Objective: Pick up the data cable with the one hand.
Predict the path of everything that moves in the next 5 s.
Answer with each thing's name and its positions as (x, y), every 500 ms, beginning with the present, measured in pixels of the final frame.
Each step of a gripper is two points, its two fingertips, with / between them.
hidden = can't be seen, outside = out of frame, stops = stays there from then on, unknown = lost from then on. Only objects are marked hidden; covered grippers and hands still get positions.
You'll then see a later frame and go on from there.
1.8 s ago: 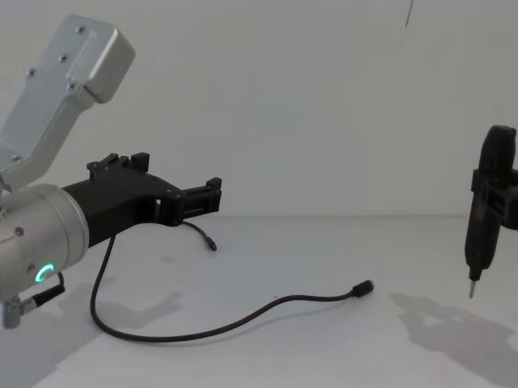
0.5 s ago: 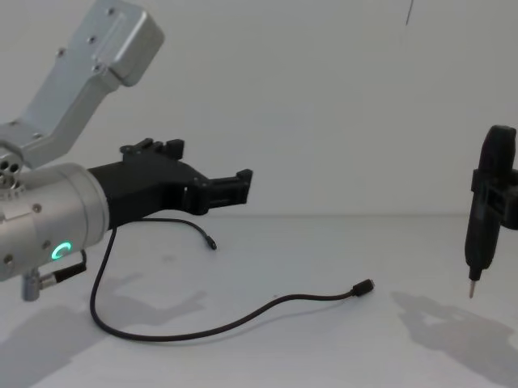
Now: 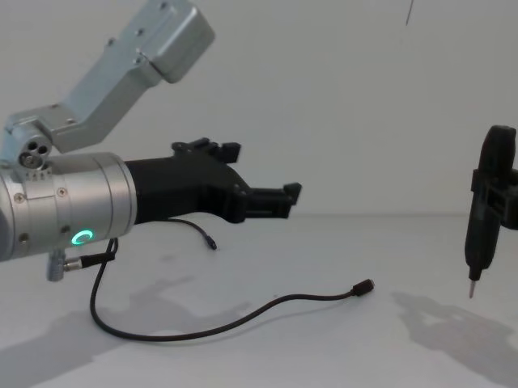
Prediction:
left gripper: (233, 151)/(295, 192) (287, 195)/(337, 251) (287, 226)/(331, 285) (287, 256)/(325, 320) (281, 259)/(323, 317) (276, 261)/(320, 314) (273, 266)/(317, 312) (279, 277)/(314, 313) (284, 288)/(310, 314) (290, 299)/(306, 314) (296, 301)/(301, 307)

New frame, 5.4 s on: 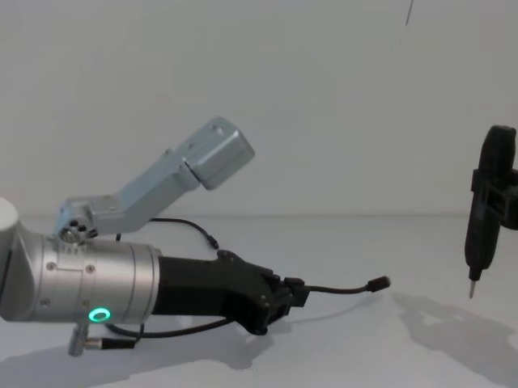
black data cable: (222, 289) (213, 279) (204, 269) (198, 262) stops
black voltage tester pen: (489, 202) (489, 202) (489, 202) (489, 197) (488, 182) (481, 174) (471, 177) (465, 167) (460, 158) (456, 150) (449, 150)
left gripper: (299, 289)/(305, 295) (280, 276)/(283, 283) (261, 262)/(262, 271) (249, 254)/(248, 263) stops
right gripper: (478, 182)/(500, 179) (478, 182)/(500, 179) (478, 182)/(500, 179) (479, 176)/(501, 174) (481, 159)/(502, 158) (478, 146)/(498, 146) (471, 146)/(490, 146) (467, 134)/(486, 134) (463, 124)/(482, 124) (459, 116)/(478, 116) (452, 117)/(471, 117)

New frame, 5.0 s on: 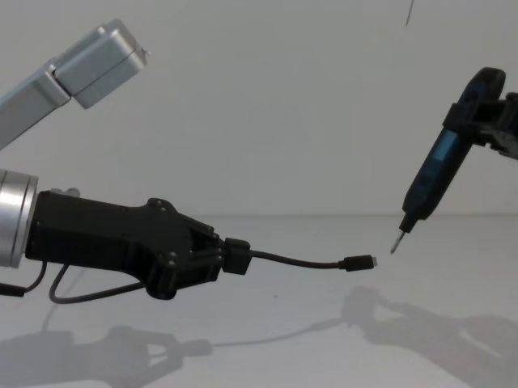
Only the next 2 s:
black voltage tester pen: (449, 150) (444, 158) (440, 164) (433, 169) (429, 170)
right gripper: (452, 117)/(471, 117) (447, 126)/(466, 126) (443, 134)/(461, 134) (436, 140)/(454, 139) (431, 141)/(450, 140)

